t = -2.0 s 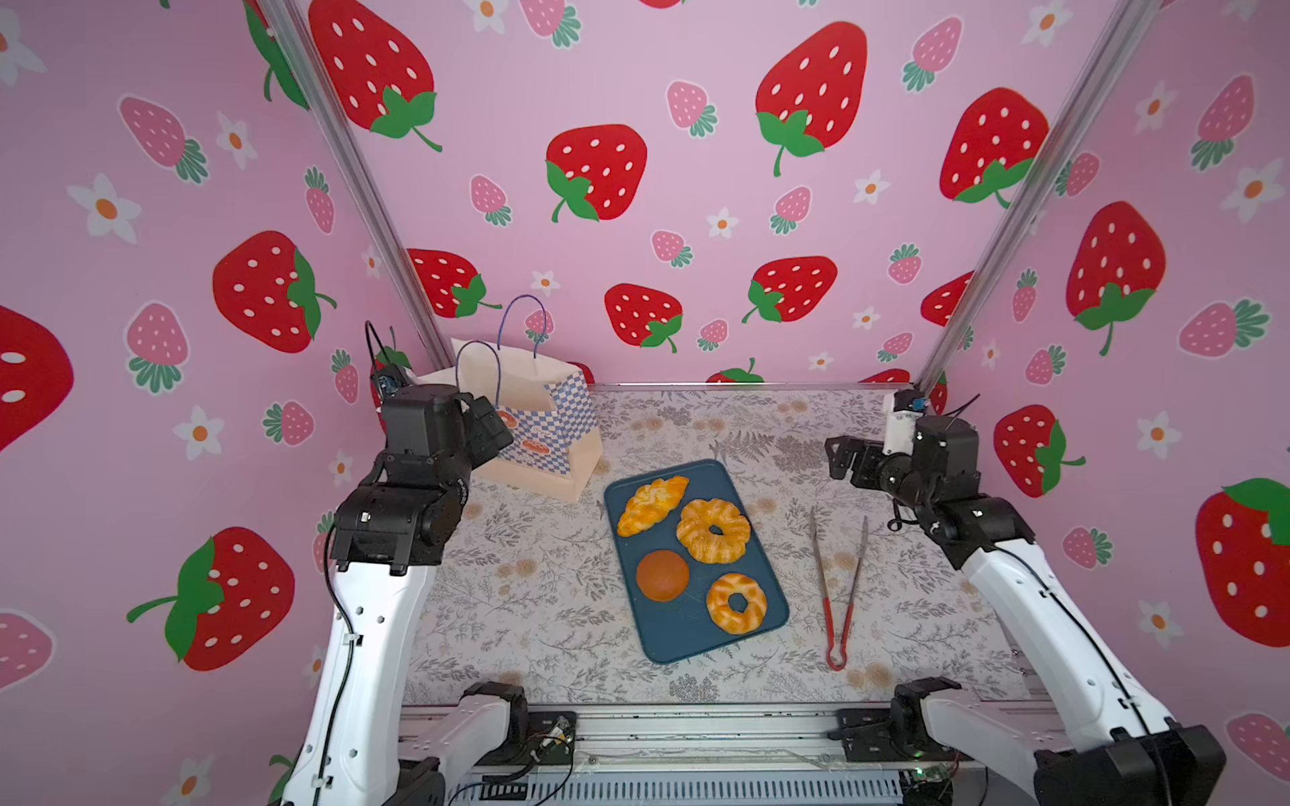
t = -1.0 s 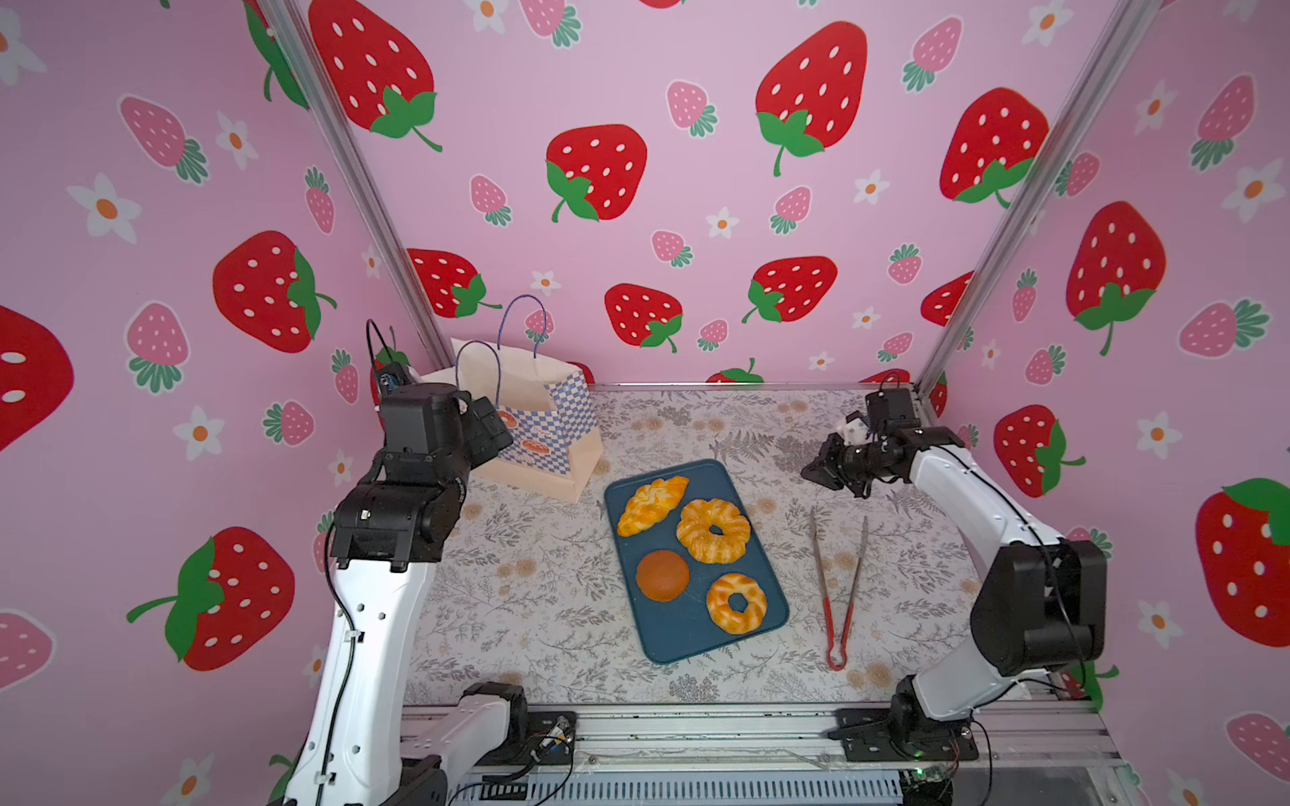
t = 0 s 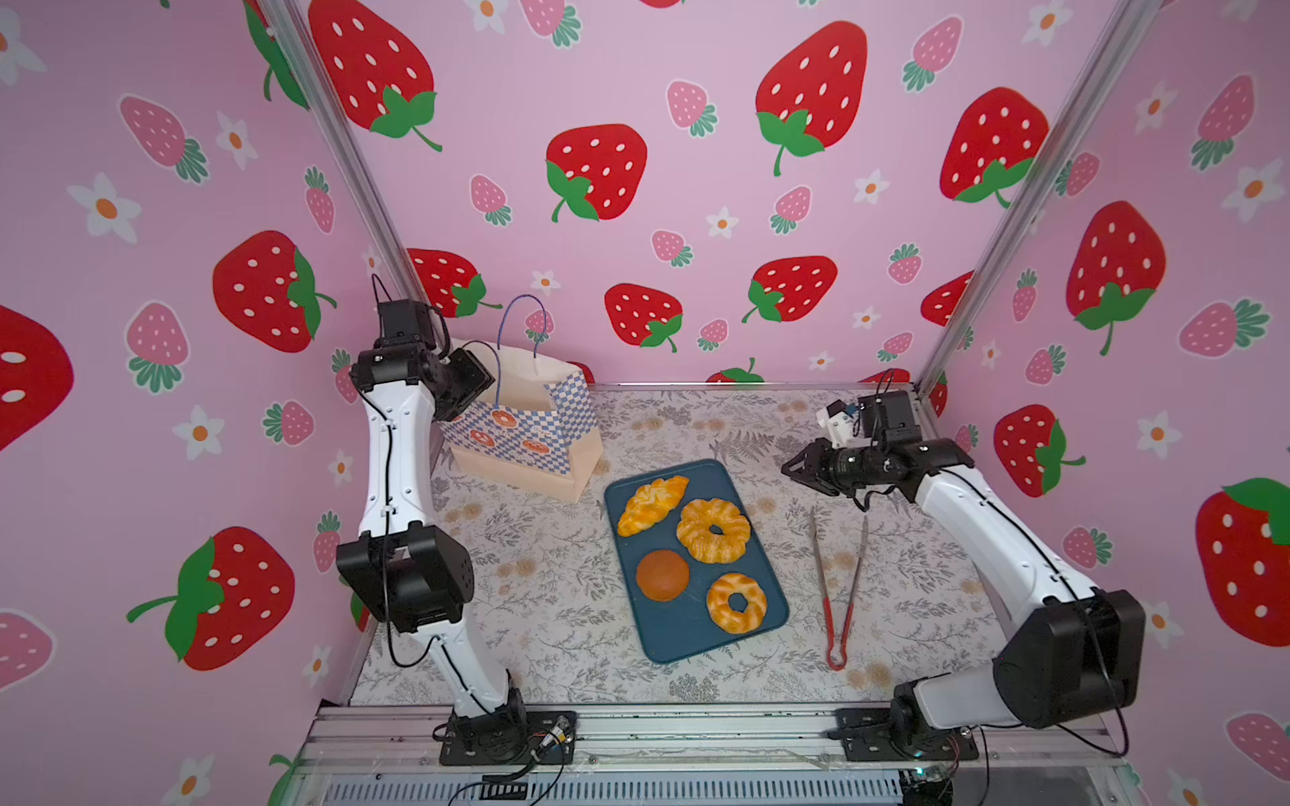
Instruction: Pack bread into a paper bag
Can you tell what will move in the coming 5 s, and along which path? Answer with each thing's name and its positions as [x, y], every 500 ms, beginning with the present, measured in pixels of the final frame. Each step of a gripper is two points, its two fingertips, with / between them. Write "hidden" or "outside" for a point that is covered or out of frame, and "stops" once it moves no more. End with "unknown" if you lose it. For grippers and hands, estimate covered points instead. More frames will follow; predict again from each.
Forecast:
checkered paper bag with blue handles: [518, 421] [520, 423] [532, 455] [524, 492] [520, 500] stops
left gripper: [490, 379]/[480, 393] [496, 397]/[486, 407] [496, 445]/[488, 455] [503, 481]/[493, 492] [436, 484]/[426, 498] [436, 467]/[424, 484] [457, 447]/[443, 466] [476, 431]/[460, 453] [471, 444]/[458, 460] [477, 433]/[465, 448] [479, 424]/[468, 437]
right gripper: [782, 469]/[800, 482] [780, 476]/[798, 488] [770, 476]/[788, 488] [757, 477]/[775, 489] [746, 482]/[764, 494] [744, 484]/[762, 496] [744, 484]/[762, 496] [744, 484]/[762, 496] [761, 508]/[783, 518] [801, 567]/[836, 581] [822, 590]/[864, 617]

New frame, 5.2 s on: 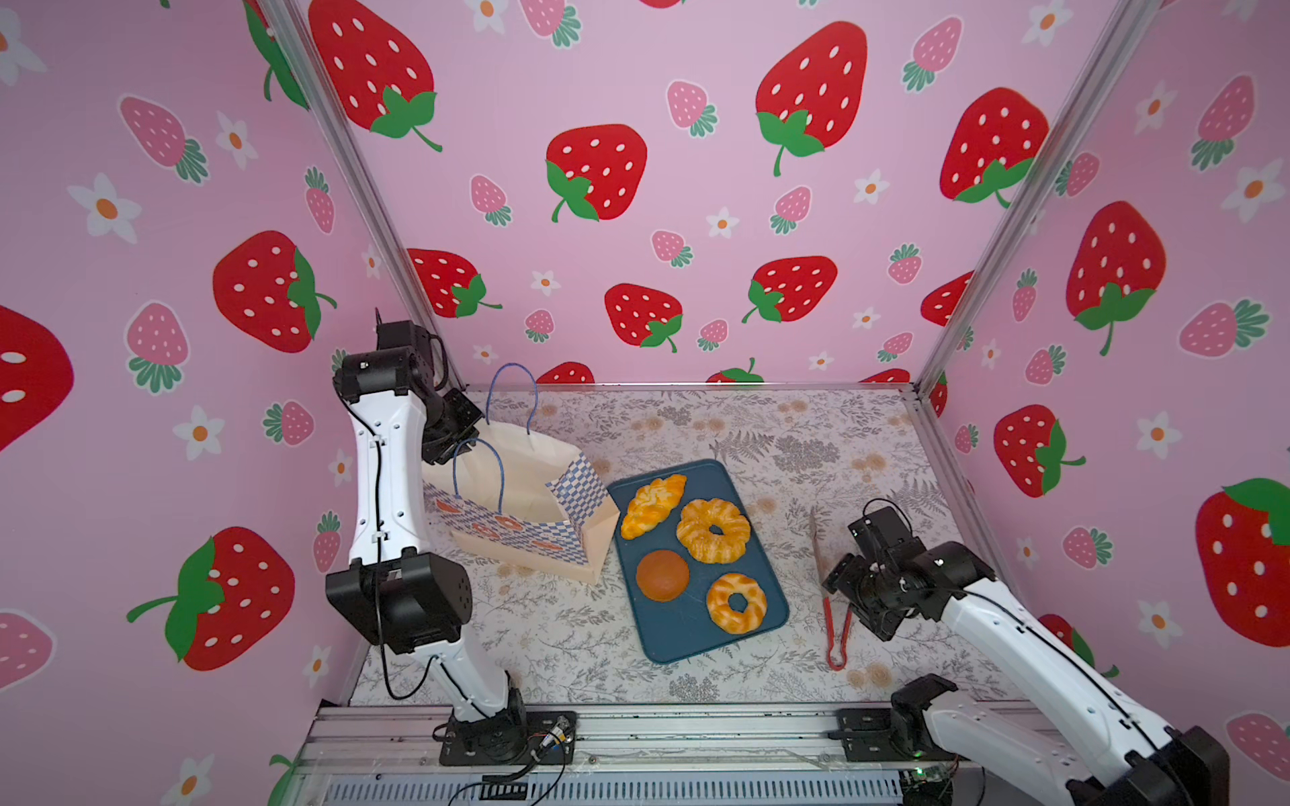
metal tongs with red handle: [838, 590] [838, 590] [838, 590] [837, 590] [828, 583] [801, 567] [766, 574] [738, 573] [728, 581] [728, 592] [721, 601]
right gripper: [826, 590]/[869, 625] [812, 596]/[865, 621] [806, 605]/[862, 620] [817, 615]/[857, 625] [815, 613]/[837, 619] [794, 597]/[814, 600] [772, 605]/[791, 604] [750, 606]/[768, 599] [745, 613]/[761, 602] [750, 619]/[763, 607] [745, 623]/[757, 611]

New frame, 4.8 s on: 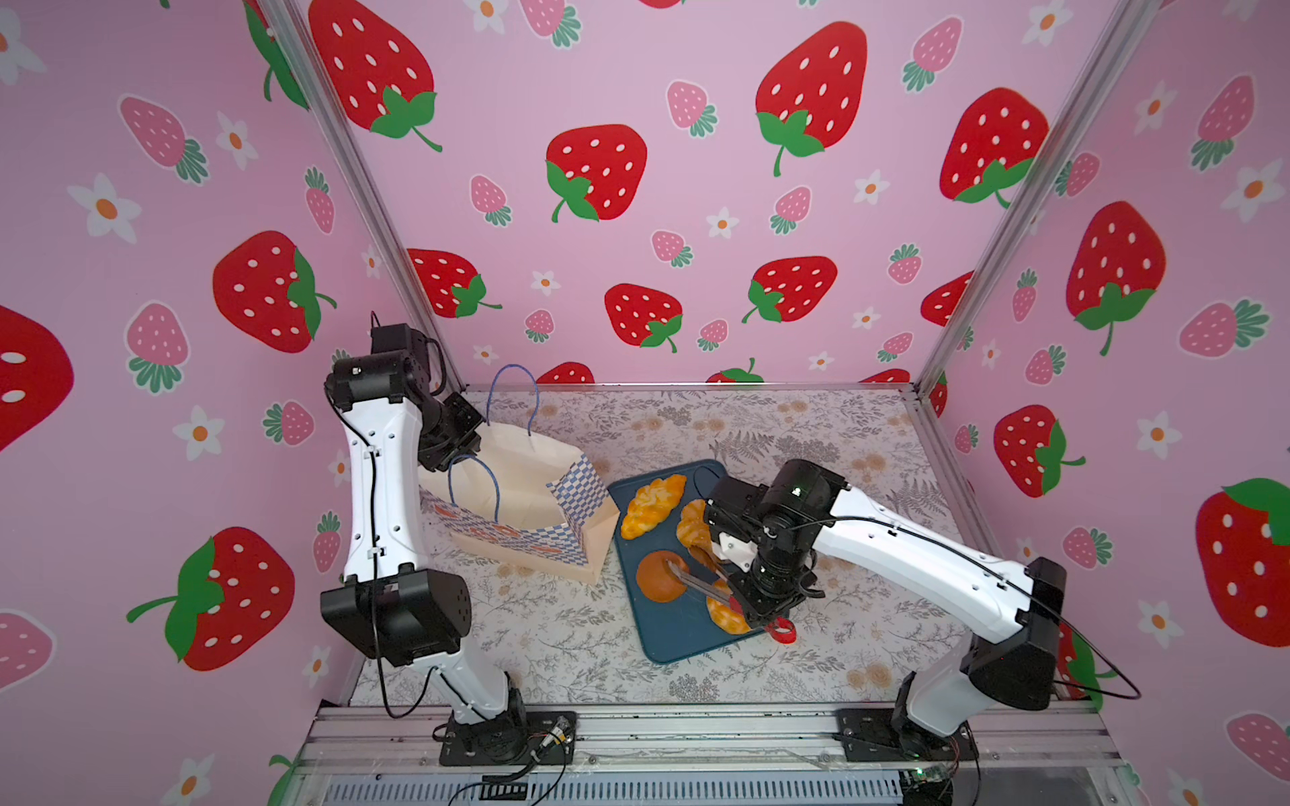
metal tongs with red handle: [726, 598] [713, 604] [712, 611] [706, 613] [722, 598] [724, 544] [671, 495] [625, 512] [595, 526] [591, 520] [588, 512]
round brown bun: [661, 576] [651, 580] [653, 584] [651, 579] [666, 556] [663, 484] [600, 428] [540, 449] [512, 476] [510, 463] [508, 455]
right gripper: [750, 621]/[762, 609] [738, 627]/[750, 615] [738, 630]/[750, 618] [730, 636]/[742, 624] [743, 624]/[757, 612] [752, 584]/[766, 572] [704, 543]/[718, 531] [663, 556]/[677, 544] [631, 564]/[643, 552] [627, 558]/[639, 546] [625, 552]/[637, 540]

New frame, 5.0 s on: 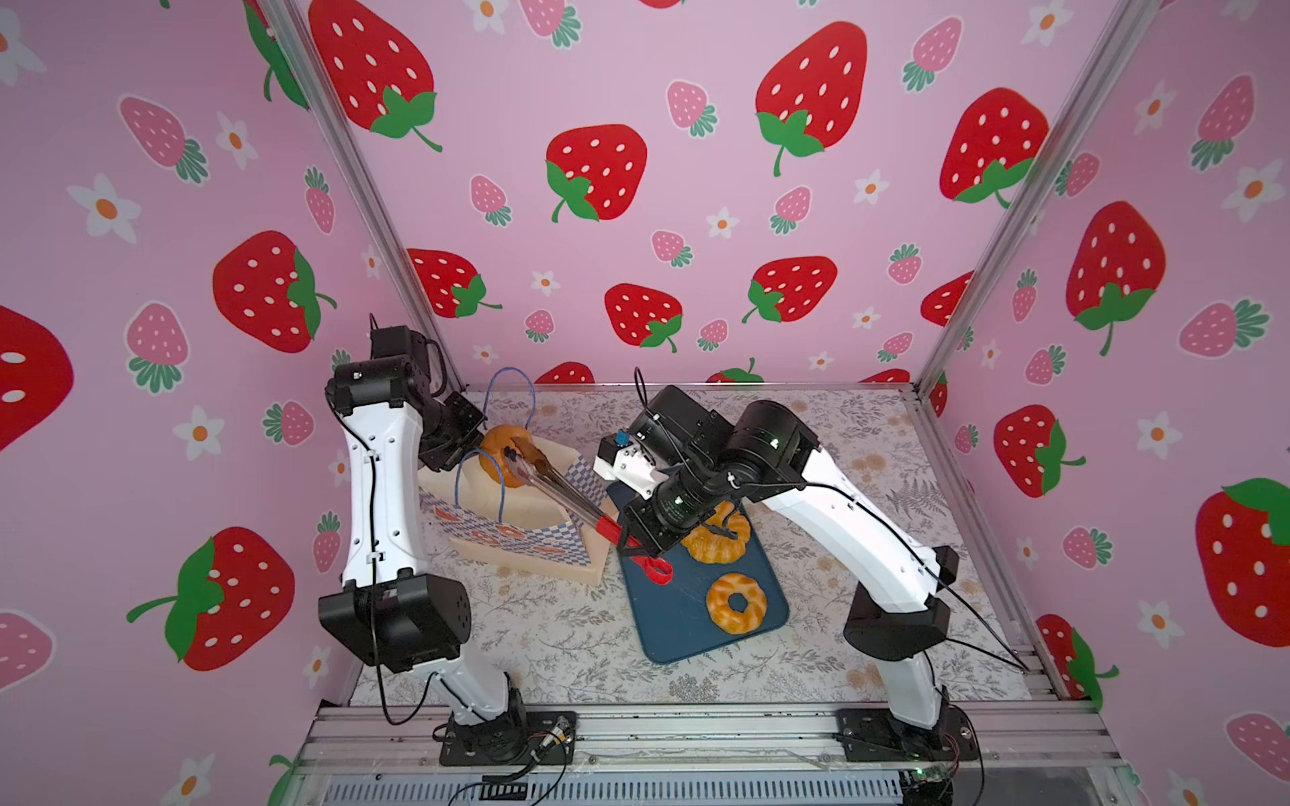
metal tongs with red handle: [588, 512] [594, 524] [630, 529] [673, 533] [717, 537] [769, 585] [786, 606] [803, 627] [806, 639] [804, 635] [802, 627]
left gripper: [482, 425]/[472, 437] [480, 425]/[470, 437] [478, 424]/[468, 438] [476, 422]/[465, 438] [474, 420]/[462, 439] [465, 423]/[453, 445] [460, 427]/[448, 449] stops
right gripper: [625, 552]/[637, 540] [628, 559]/[640, 547] [664, 564]/[676, 552] [708, 570]/[721, 558] [751, 575]/[765, 563] [796, 621]/[810, 609] [810, 641]/[825, 629] [824, 661]/[840, 649] [826, 667]/[842, 653] [824, 663]/[841, 649] [820, 655]/[836, 641]

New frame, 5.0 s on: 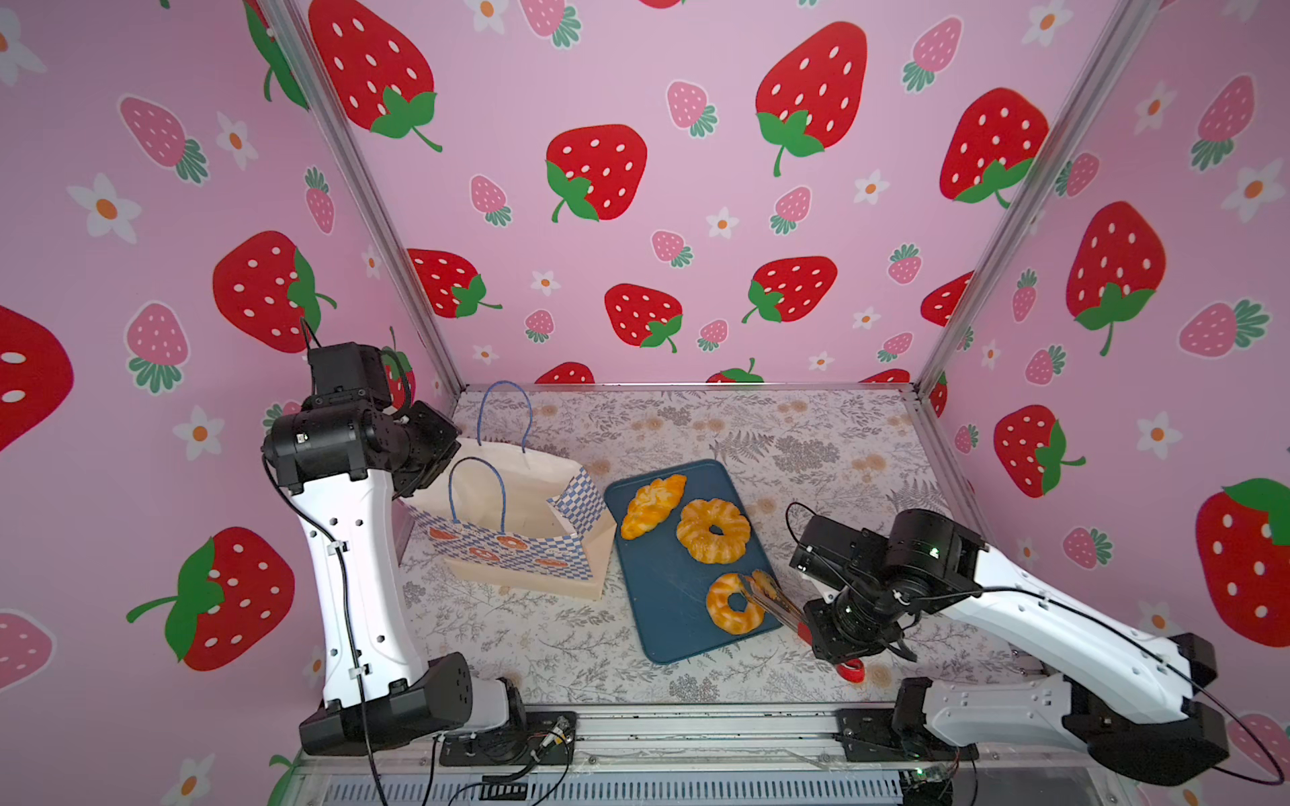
metal tongs with red handle: [802, 627] [806, 639] [793, 620] [762, 544] [668, 507] [625, 505] [602, 514] [591, 523] [648, 530] [689, 536] [680, 537]
small ring-shaped bread: [736, 602] [737, 602] [726, 569] [683, 479] [580, 443] [527, 447] [513, 480] [527, 525] [523, 533] stops
right gripper: [820, 655]/[836, 641] [824, 670]/[840, 657] [812, 659]/[828, 648] [783, 588]/[801, 576] [704, 555]/[719, 543] [667, 552]/[681, 540] [644, 555]/[657, 543] [630, 556]/[642, 544] [678, 562]/[691, 549] [709, 562]/[724, 550] [698, 561]/[712, 549]

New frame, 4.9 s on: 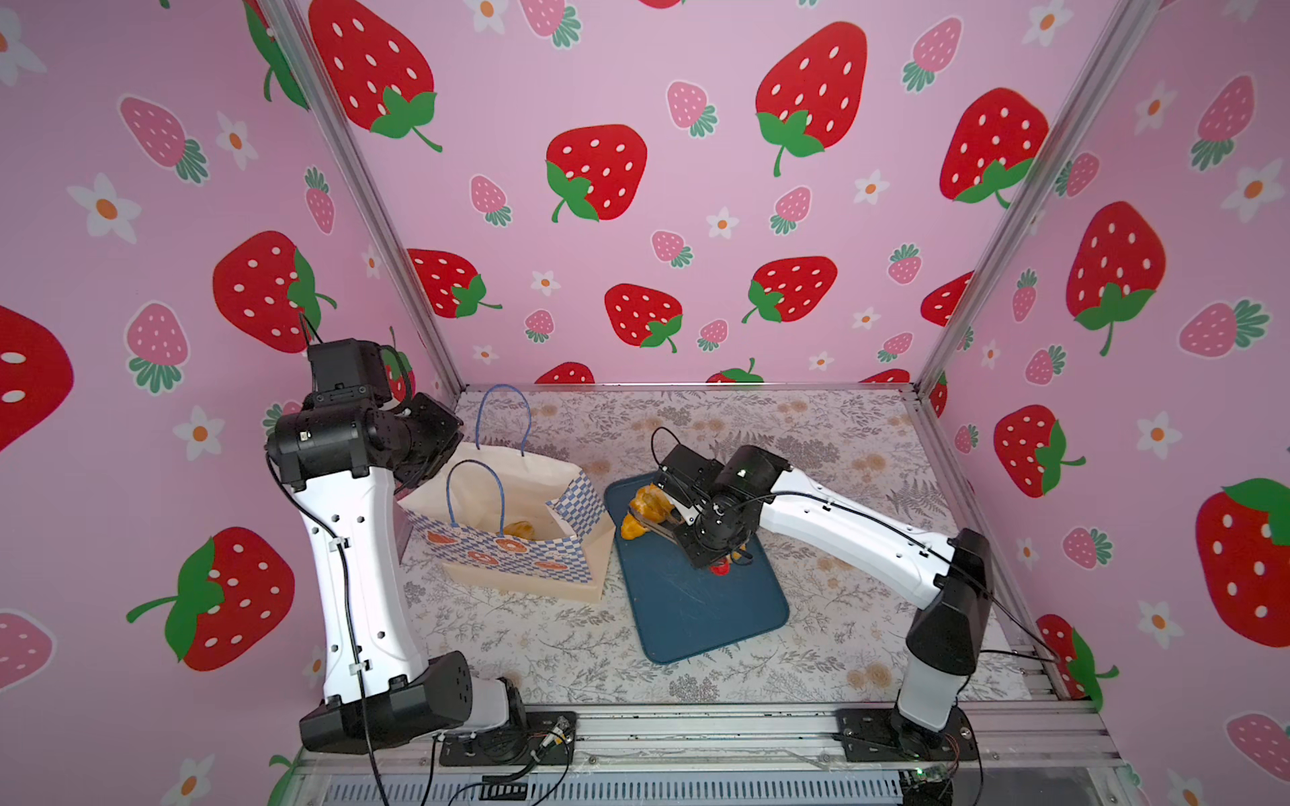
metal tongs with red handle: [679, 536] [683, 540] [728, 564] [722, 570] [709, 576] [706, 576] [709, 581] [718, 588] [697, 577] stops
right gripper: [697, 560]/[712, 548] [701, 564]/[716, 552] [750, 590]/[764, 578] [742, 594]/[756, 582] [728, 596]/[742, 584] [721, 598]/[736, 586] [724, 602]/[740, 590] [734, 611]/[750, 598] [712, 602]/[730, 591] [701, 598]/[719, 588] [702, 602]/[720, 592]

